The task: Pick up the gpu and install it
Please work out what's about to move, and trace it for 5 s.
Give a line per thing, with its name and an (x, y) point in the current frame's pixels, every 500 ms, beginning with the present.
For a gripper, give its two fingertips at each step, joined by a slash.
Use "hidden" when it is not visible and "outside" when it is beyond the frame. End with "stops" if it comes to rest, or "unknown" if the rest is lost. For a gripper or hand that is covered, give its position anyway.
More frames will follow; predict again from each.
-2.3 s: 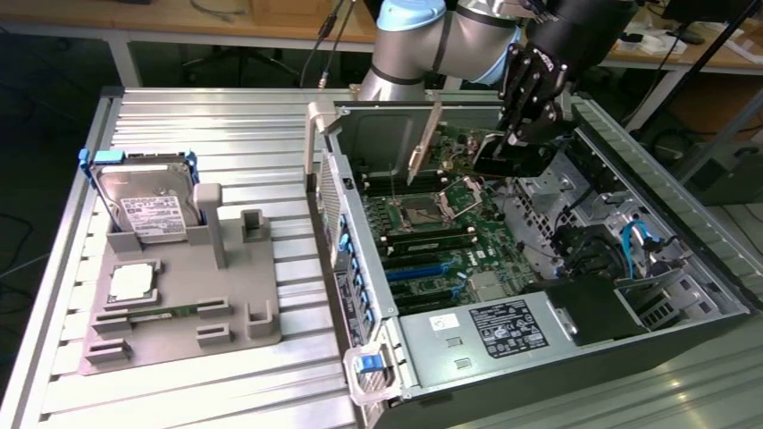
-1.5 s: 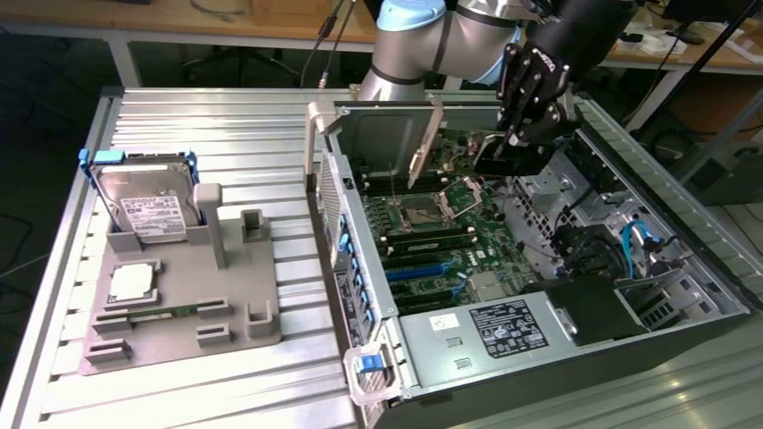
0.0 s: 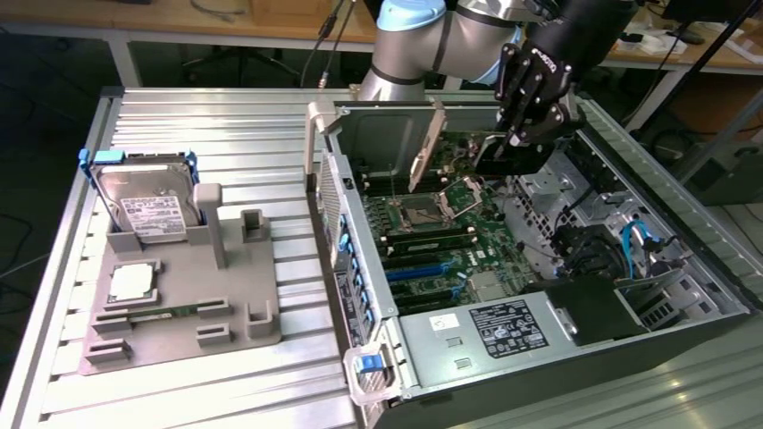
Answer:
green graphics card with black cooler: (482, 155) (482, 155) (482, 155) (482, 156) (482, 156) (480, 159) (479, 164) (478, 174) (475, 184) (469, 194) (463, 204)
gripper: (497, 144)/(503, 154) (497, 144)/(502, 155) (496, 146)/(501, 156) (496, 146)/(501, 156) (496, 146)/(501, 156) (495, 147)/(501, 157) (493, 153)/(498, 163) (492, 162)/(497, 173) (493, 178)/(499, 189) (484, 187)/(489, 198) (477, 194)/(483, 205)

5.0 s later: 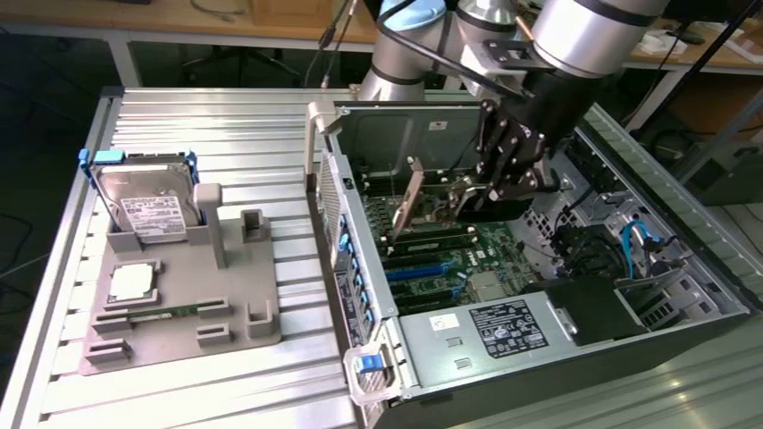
green graphics card with black cooler: (463, 204) (459, 210) (455, 216) (451, 222) (449, 225) (447, 228) (442, 232) (438, 237) (432, 242) (425, 244) (419, 246)
gripper: (477, 194)/(483, 205) (474, 200)/(479, 211) (471, 205)/(476, 216) (467, 212)/(473, 222) (465, 216)/(470, 227) (461, 221)/(466, 232) (456, 226)/(461, 237) (452, 229)/(457, 240) (447, 233)/(451, 243) (438, 235)/(442, 246) (434, 238)/(438, 248)

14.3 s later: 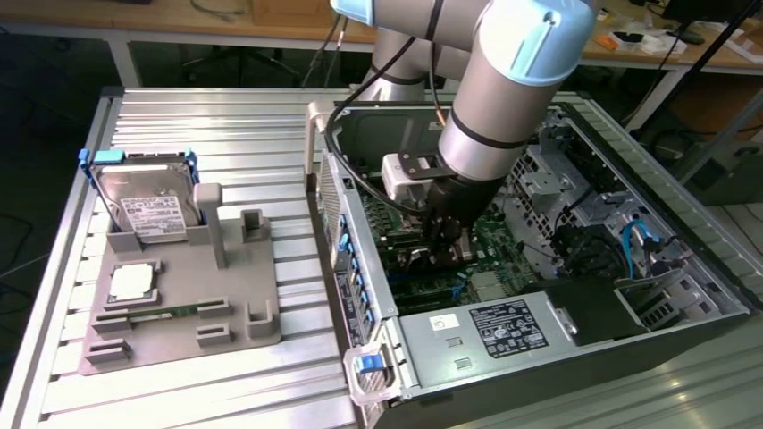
gripper: (421, 254)/(425, 265) (420, 256)/(424, 266) (420, 256)/(424, 266) (420, 255)/(424, 267) (419, 246)/(429, 271) (424, 232)/(436, 259) (429, 245)/(430, 247) stops

